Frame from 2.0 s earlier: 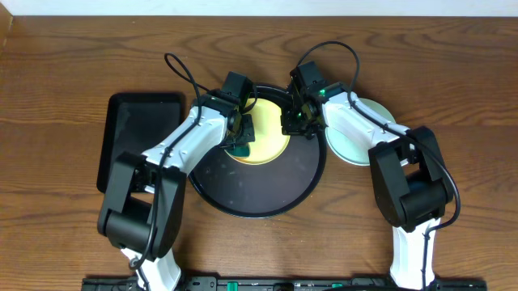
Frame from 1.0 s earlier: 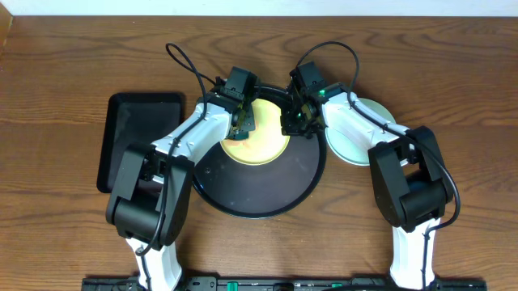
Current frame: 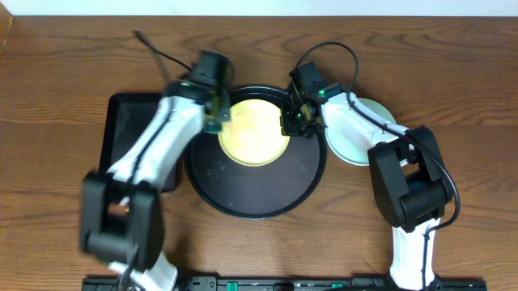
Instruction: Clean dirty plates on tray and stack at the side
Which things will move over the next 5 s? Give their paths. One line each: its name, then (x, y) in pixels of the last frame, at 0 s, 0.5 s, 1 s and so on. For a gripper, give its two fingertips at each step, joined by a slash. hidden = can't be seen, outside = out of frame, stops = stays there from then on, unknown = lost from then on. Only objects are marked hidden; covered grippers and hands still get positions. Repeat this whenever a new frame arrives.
yellow plate: (254, 133) (256, 136) (260, 125) (264, 114) (266, 109) (253, 119) (313, 90) (345, 114) (354, 117) (360, 126) (361, 128)
green sponge: (215, 116) (168, 109) (168, 112) (168, 116) (168, 117) (168, 117) (168, 117) (168, 117) (168, 118) (159, 122) (146, 127)
robot's left gripper: (208, 111)/(211, 111) (157, 104)/(159, 103) (159, 115)/(162, 114) (160, 115)/(162, 114) (160, 115)/(162, 114) (160, 115)/(162, 114) (160, 115)/(162, 114) (160, 115)/(162, 115) (160, 115)/(162, 115) (151, 121)/(154, 120) (138, 128)/(141, 127)
robot's right gripper: (287, 130)/(287, 130) (289, 133)/(289, 133) (289, 117)/(289, 117) (290, 110)/(290, 110) (294, 107)/(294, 107) (285, 104)/(285, 104) (357, 87)/(357, 87) (380, 115)/(380, 115) (391, 120)/(395, 121) (367, 122)/(384, 124) (323, 105)/(342, 103)

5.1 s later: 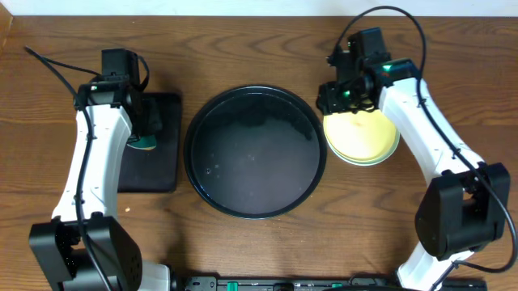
green sponge: (144, 128) (145, 129) (145, 129) (149, 136) (153, 143) stops
robot's left gripper: (139, 128)/(141, 127) (140, 130)/(142, 129) (140, 128)/(142, 127) (145, 137)/(148, 137) (140, 149)/(159, 144) (133, 119)/(164, 110) stops
robot's right gripper: (317, 104)/(336, 102) (302, 124)/(318, 122) (311, 122)/(328, 120) (308, 124)/(326, 122) (305, 121)/(334, 118) (335, 70)/(382, 63) (334, 90)/(380, 79) (344, 156)/(388, 143) (341, 112)/(386, 92) (363, 161)/(408, 146) (358, 173)/(402, 158)

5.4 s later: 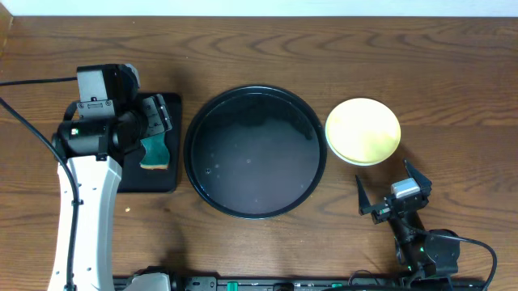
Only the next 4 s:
robot's left gripper: (136, 120)/(166, 110) (136, 120)/(166, 110) (132, 121)/(164, 113) (137, 151)/(171, 151) (143, 165)/(176, 165) stops

